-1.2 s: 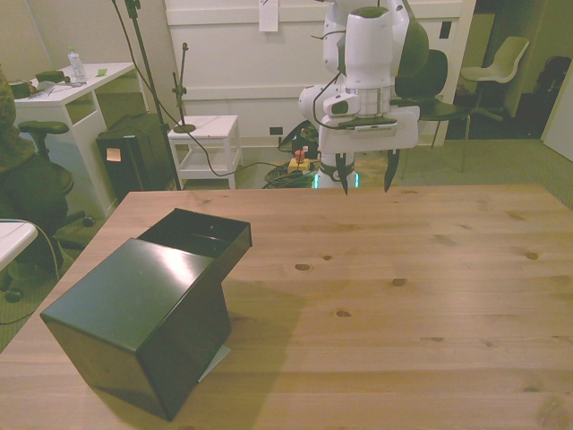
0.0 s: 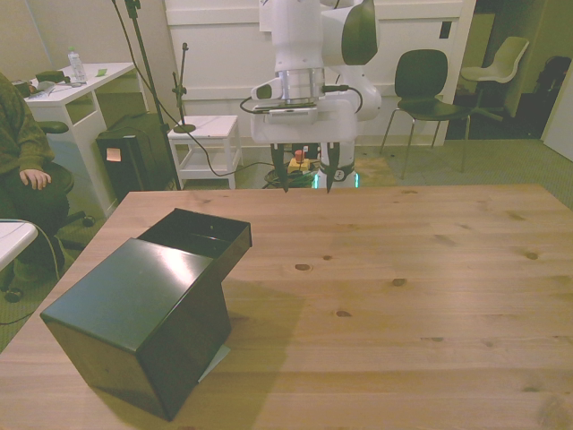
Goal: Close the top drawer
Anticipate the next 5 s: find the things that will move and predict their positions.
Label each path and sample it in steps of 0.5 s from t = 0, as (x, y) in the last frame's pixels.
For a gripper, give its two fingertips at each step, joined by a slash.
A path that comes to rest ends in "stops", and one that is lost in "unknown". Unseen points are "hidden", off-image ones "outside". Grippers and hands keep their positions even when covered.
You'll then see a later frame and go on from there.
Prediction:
black top drawer: (185, 254) (185, 254) (185, 254) (185, 254) (185, 254) (185, 254) (185, 254) (185, 254) (184, 255) (183, 256) (168, 270)
gripper: (288, 188)/(326, 189) (244, 193)/(279, 198) (212, 196)/(242, 203) (183, 191)/(211, 200) (172, 204)/(200, 215) (174, 209)/(203, 220) (180, 213)/(204, 221) (189, 219)/(203, 224) (194, 226)/(194, 226) (193, 231)/(193, 231) (186, 239)/(186, 239)

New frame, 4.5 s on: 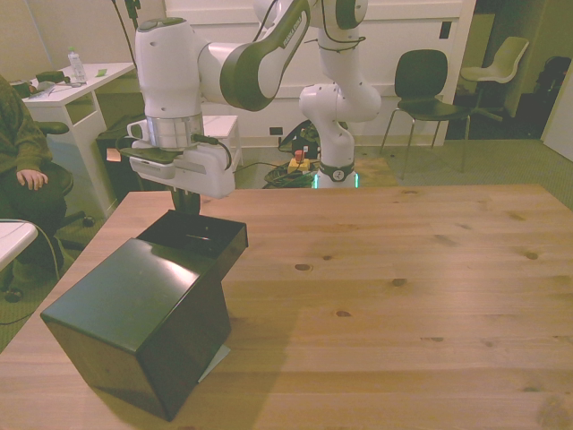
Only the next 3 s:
black top drawer: (183, 256) (168, 270) (154, 283) (142, 295) (136, 301) stops
gripper: (193, 231)/(193, 231) (186, 239)/(186, 239) (175, 250)/(175, 250) (167, 255)/(167, 255) (159, 258)/(159, 258) (160, 260)/(160, 260) (193, 248)/(193, 248)

